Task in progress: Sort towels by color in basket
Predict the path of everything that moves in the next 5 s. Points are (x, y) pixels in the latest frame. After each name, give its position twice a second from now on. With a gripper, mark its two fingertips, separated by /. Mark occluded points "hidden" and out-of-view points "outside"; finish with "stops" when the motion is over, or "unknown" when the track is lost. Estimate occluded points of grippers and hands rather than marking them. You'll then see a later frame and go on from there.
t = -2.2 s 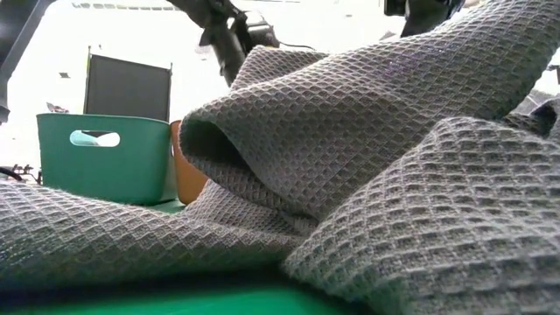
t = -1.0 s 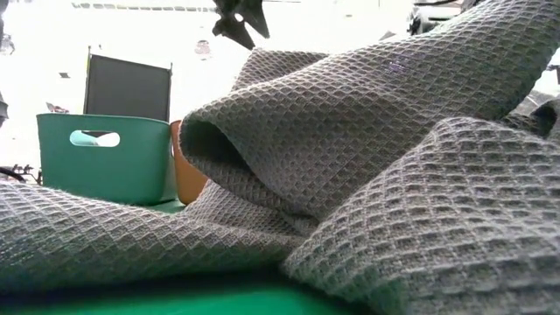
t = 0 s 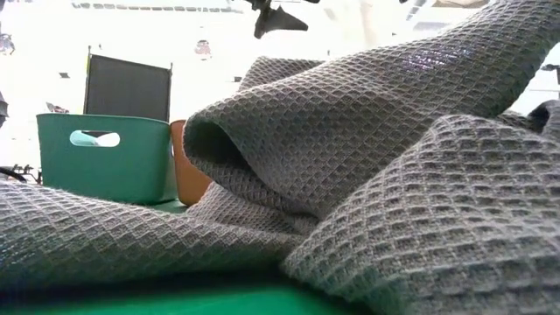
white towel: (347, 48) (328, 40) (339, 38) (337, 31) (267, 34) (187, 47) (147, 68) (123, 95) (110, 119) (111, 137) (112, 144)
robot's left gripper: (307, 24)/outside (322, 10)/outside outside outside outside outside (157, 7)/(157, 6) (143, 63)/(143, 63) (120, 135)/(120, 135) (114, 158)/(121, 159) (119, 134)/(134, 135)

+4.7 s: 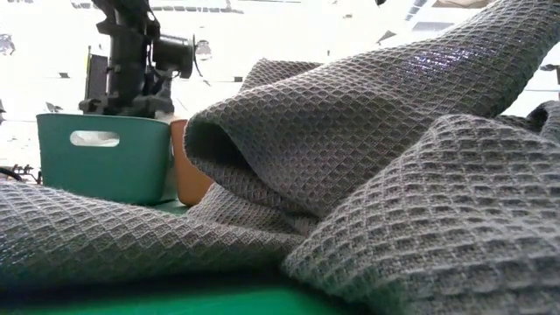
white towel: (112, 144) (112, 144) (112, 144) (112, 144) (112, 143) (110, 136) (105, 145) (100, 154) stops
robot's left gripper: (119, 153)/(130, 155) (121, 120)/(136, 122) (194, 85)/(201, 78) (181, 131)/(176, 127) (174, 119)/(174, 119) (115, 107)/(115, 107) (123, 153)/(123, 153) (110, 180)/(111, 180) (125, 152)/(131, 152) (163, 123)/(172, 119) (222, 89)/(232, 79)
robot's right gripper: outside outside outside outside outside outside outside outside outside/(341, 12) (394, 108)/(402, 119) (432, 169)/(439, 173)

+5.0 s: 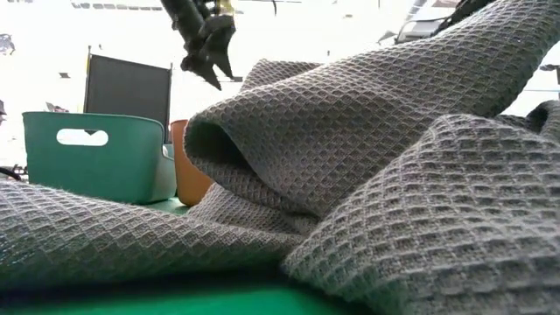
gray checked towel: hidden (389, 88) (392, 92) hidden hidden hidden (308, 51) (317, 54) (285, 45) (250, 79) (233, 110)
robot's left gripper: (222, 89)/(232, 79) (250, 43)/(260, 26) (254, 39)/(262, 22) (252, 42)/(260, 25) (245, 48)/(253, 32) (265, 35)/(273, 15) (304, 17)/outside (312, 25)/(320, 10) (285, 15)/(285, 14) (259, 61)/(259, 61) (256, 119)/(257, 119)
robot's right gripper: (432, 169)/(439, 173) (366, 108)/(366, 109) (371, 85)/(373, 93) (407, 160)/(410, 168) (433, 185)/(433, 186) (359, 70)/(359, 71) outside outside outside outside outside/(335, 9)

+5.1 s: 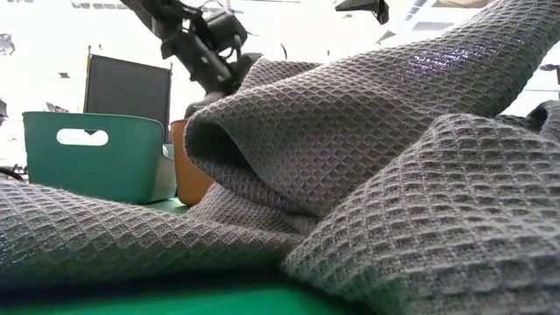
gray checked towel: (231, 116) hidden hidden (229, 144) (229, 144) hidden hidden hidden hidden hidden hidden
orange basket: (228, 163) (228, 163) (228, 163) (228, 163) (228, 163) (227, 163) (224, 162) (224, 162) (224, 162) (224, 162) (215, 161)
robot's left gripper: (257, 130)/(258, 129) (250, 185)/(252, 184) (256, 160)/(263, 157) (257, 107)/(263, 98) (284, 83)/(292, 75) (258, 160)/(268, 156) (256, 130)/(266, 122) (271, 98)/(282, 90) (257, 145)/(268, 142) (252, 179)/(264, 178) (248, 164)/(258, 162)

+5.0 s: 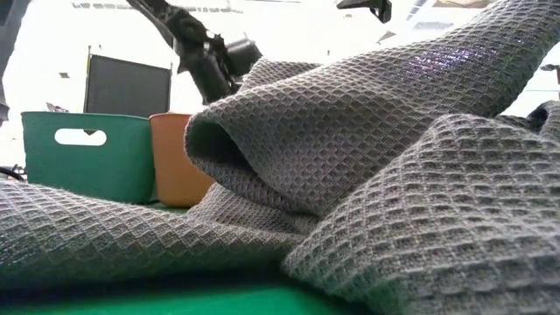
dark gray waffle towel: (347, 175) (347, 175) (347, 175) (347, 175) (339, 198) (294, 163) (251, 117) (257, 88) (263, 60) (267, 63) (247, 83)
robot's left gripper: (248, 164)/(258, 162) (257, 99)/(266, 91) (242, 68)/(255, 56) (234, 45)/(243, 27) (215, 30)/(222, 10) (200, 11)/outside outside outside (208, 16)/outside (235, 36)/(248, 18) (211, 41)/(227, 25)
robot's right gripper: outside/(336, 8) outside/(350, 18) outside outside/(365, 52) (403, 149)/(411, 174) (365, 121)/(365, 121) outside outside outside outside (255, 25)/(256, 27)

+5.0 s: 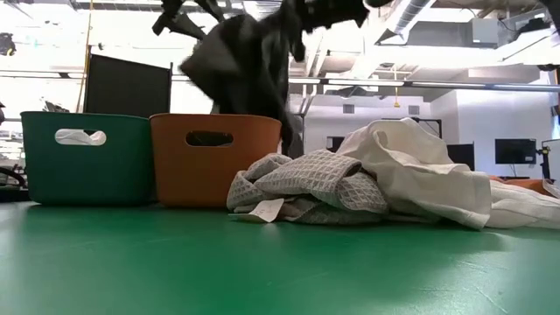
dark gray waffle towel: (247, 83) (231, 121) (230, 128) (227, 126) (226, 124) (226, 130) (226, 144) (225, 137) stops
robot's left gripper: (211, 41)/(227, 25) (196, 30)/(211, 14) (193, 24)/(208, 7) (194, 25)/(208, 8) (194, 44)/(208, 29) (230, 116)/(243, 108) (234, 190)/(249, 191) (239, 119)/(252, 110) (248, 156)/(253, 148) (245, 136)/(248, 128) (254, 133)/(261, 129)
robot's right gripper: (255, 25)/(256, 27) (248, 108)/(249, 109) (254, 141)/(256, 143) (240, 131)/(247, 139) (256, 74)/(262, 85) (302, 59)/(309, 67) (300, 44)/(305, 53) (302, 47)/(308, 55) stops

